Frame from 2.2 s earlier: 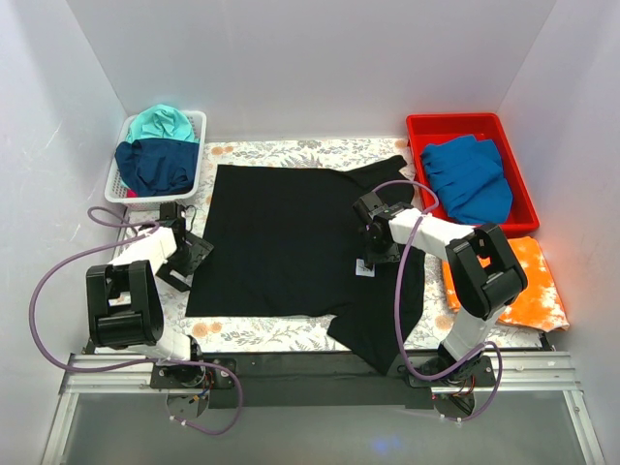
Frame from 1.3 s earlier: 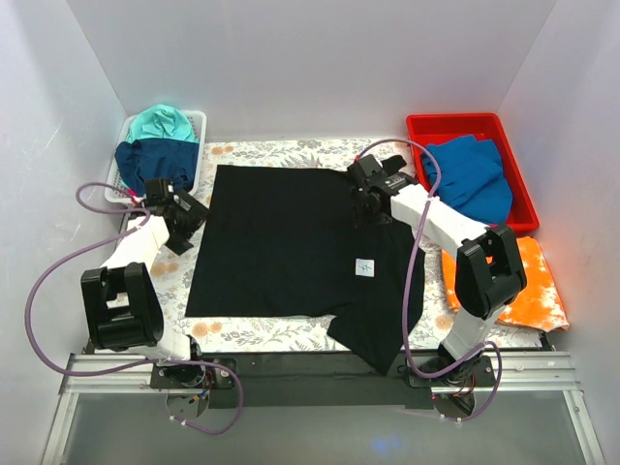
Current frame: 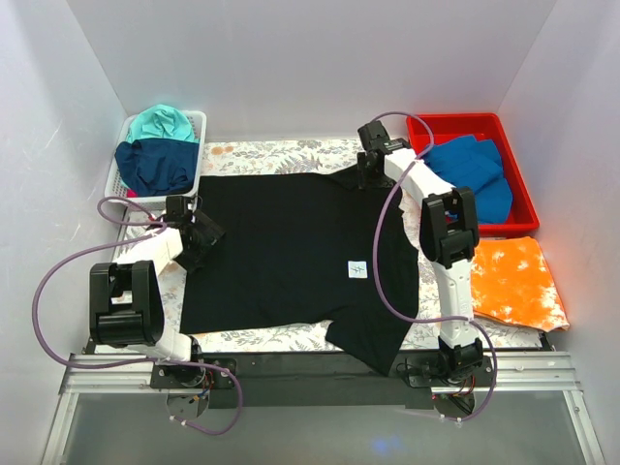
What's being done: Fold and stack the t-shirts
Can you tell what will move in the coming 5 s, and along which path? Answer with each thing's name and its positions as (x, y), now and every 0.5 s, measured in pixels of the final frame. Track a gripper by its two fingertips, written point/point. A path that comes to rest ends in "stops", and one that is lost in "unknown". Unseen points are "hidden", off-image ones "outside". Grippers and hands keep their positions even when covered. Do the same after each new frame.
black t-shirt: (305, 259) (305, 259) (306, 256) (307, 251) (308, 247) (309, 246) (309, 246) (310, 247) (315, 253) stops
robot's left gripper: (202, 264)/(222, 239) (194, 235)/(217, 212) (193, 241)/(218, 218) (192, 244)/(217, 221) (191, 246)/(217, 224) (195, 241)/(220, 219) (200, 246)/(225, 225) (200, 250)/(224, 227) (198, 253)/(222, 231) (199, 238)/(223, 215) (218, 237)/(242, 216)
robot's right gripper: (366, 190)/(379, 189) (361, 189)/(374, 188) (355, 179)/(368, 178) (337, 155)/(351, 155) (314, 137)/(326, 136) (358, 145)/(372, 144) (385, 208)/(396, 208) (385, 225)/(395, 225) (401, 242)/(410, 243) (399, 228)/(411, 230) (379, 219)/(408, 220)

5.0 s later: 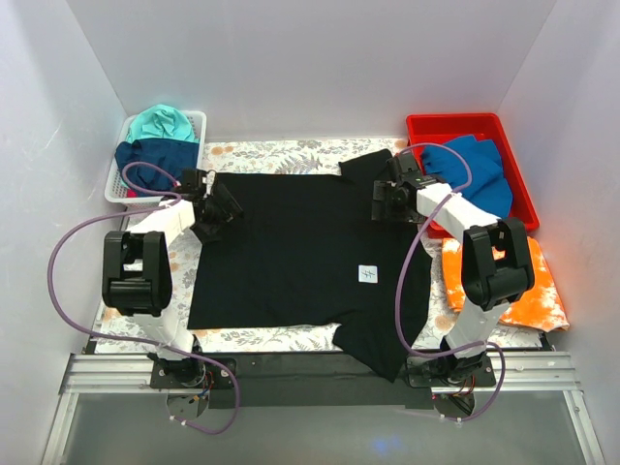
black t-shirt: (318, 257) (314, 255) (308, 242) (305, 233) (305, 235) (306, 237) stops
robot's left gripper: (220, 238)/(244, 217) (223, 238)/(246, 217) (209, 228)/(231, 206) (205, 226)/(229, 205) (198, 225)/(224, 204) (195, 238)/(221, 217) (192, 250)/(219, 227) (192, 200)/(219, 178) (207, 167)/(227, 147) (195, 210)/(218, 186) (184, 278)/(203, 254)
robot's right gripper: (378, 220)/(407, 221) (371, 230)/(398, 231) (358, 208)/(383, 209) (361, 199)/(387, 198) (375, 243)/(401, 242) (379, 250)/(404, 250) (392, 248)/(421, 251) (411, 156)/(449, 153) (385, 154)/(419, 144) (390, 216)/(419, 211) (391, 296)/(418, 295)

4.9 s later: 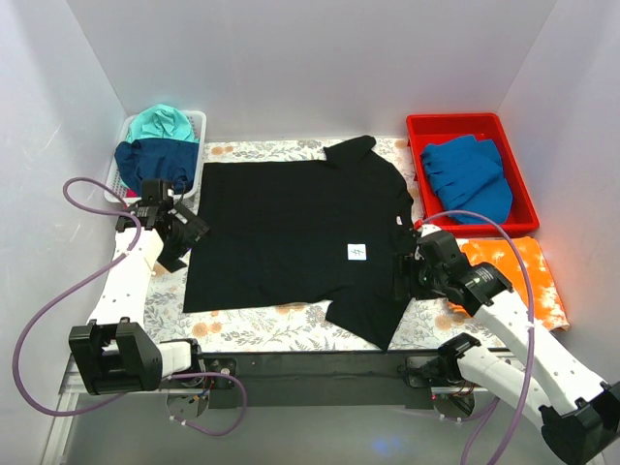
robot's left gripper: (185, 264)/(207, 238) (196, 304)/(207, 287) (193, 307)/(200, 290) (191, 309)/(196, 295) (195, 316)/(199, 301) (197, 309)/(199, 304) (194, 302)/(195, 300) (190, 293)/(191, 290) stops
robot's right gripper: (391, 290)/(419, 288) (389, 305)/(415, 305) (388, 313)/(413, 313) (387, 314)/(413, 314) (387, 313)/(413, 313) (387, 311)/(413, 312) (386, 312)/(411, 313) (377, 336)/(396, 334) (381, 342)/(396, 342) (380, 334)/(393, 333) (376, 331)/(390, 329)

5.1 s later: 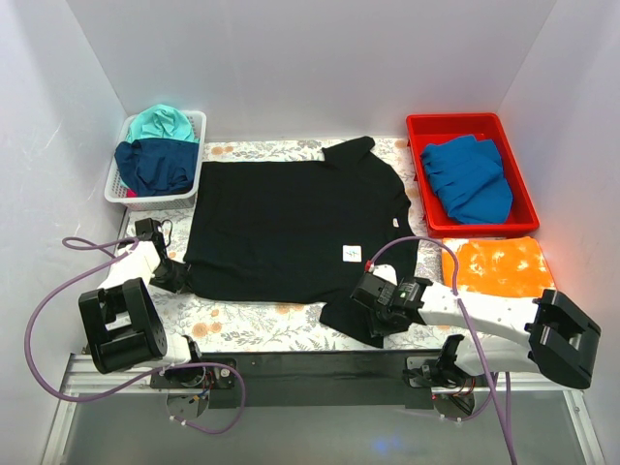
black t-shirt: (307, 236) (307, 236) (307, 236) (307, 235) (305, 233) (303, 236) (301, 235) (299, 223) stops
robot's left gripper: (190, 291)/(191, 289) (190, 292)/(192, 290) (191, 292)/(192, 290) (187, 284)/(188, 282) (177, 279)/(178, 277) (174, 289)/(175, 286) (177, 285)/(178, 282) (180, 257)/(181, 255) (190, 245)/(191, 243) (190, 246)/(196, 236) (187, 235)/(197, 220)
robot's right gripper: (375, 332)/(388, 329) (372, 336)/(385, 334) (374, 340)/(383, 339) (384, 341)/(384, 341) (397, 320)/(397, 320) (404, 310)/(404, 310) (404, 290)/(404, 290) (400, 248)/(400, 248) (397, 242)/(397, 242) (398, 244)/(398, 244) (384, 208)/(393, 208)

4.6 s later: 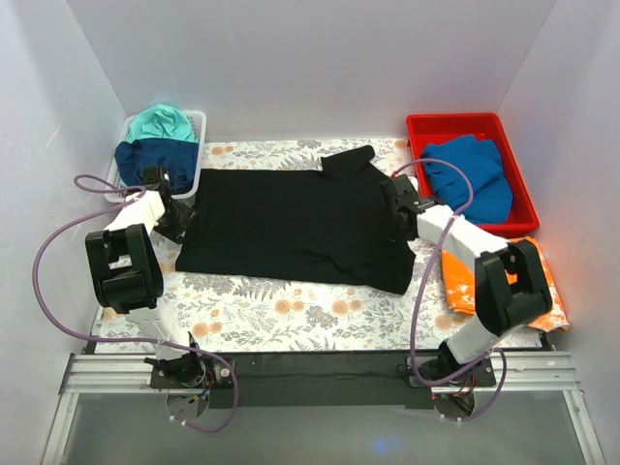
robot's left gripper: (188, 240)/(197, 226) (191, 243)/(201, 229) (200, 269)/(209, 255) (197, 285)/(205, 271) (195, 298)/(202, 283) (191, 306)/(198, 293) (183, 271)/(192, 257) stops
robot's right gripper: (396, 237)/(401, 237) (382, 217)/(391, 216) (381, 271)/(390, 270) (389, 283)/(397, 282) (406, 286)/(413, 286) (418, 293)/(425, 293) (382, 272)/(391, 271) (373, 278)/(381, 277) (364, 263)/(372, 261) (350, 226)/(357, 224) (340, 257)/(349, 253)

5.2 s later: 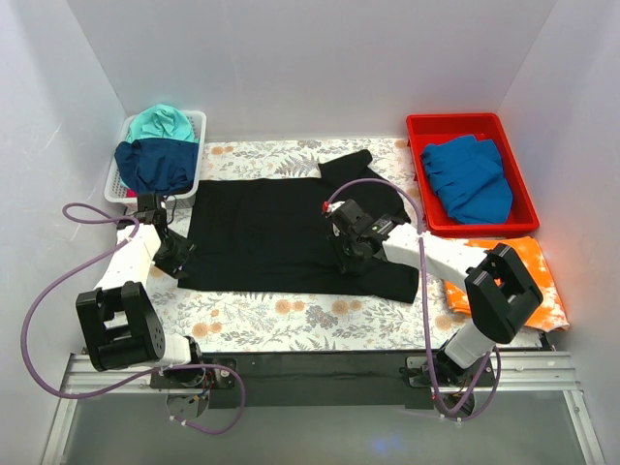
black t-shirt: (302, 232) (302, 232) (302, 232) (302, 232) (302, 232) (302, 232) (307, 238) (317, 250) (321, 259) (325, 264) (325, 264)
robot's left gripper: (186, 274)/(196, 261) (187, 274)/(196, 261) (187, 276)/(197, 262) (187, 276)/(197, 263) (187, 275)/(197, 262) (196, 275)/(205, 262) (197, 298)/(206, 285) (207, 316)/(215, 303) (194, 324)/(200, 312) (190, 257)/(199, 244) (214, 265)/(226, 254)
robot's right gripper: (341, 267)/(350, 262) (348, 271)/(354, 268) (350, 259)/(350, 259) (341, 248)/(345, 245) (348, 237)/(356, 233) (369, 288)/(376, 285) (376, 296)/(383, 295) (383, 316)/(390, 315) (394, 332)/(401, 332) (379, 273)/(386, 272) (358, 243)/(368, 242)

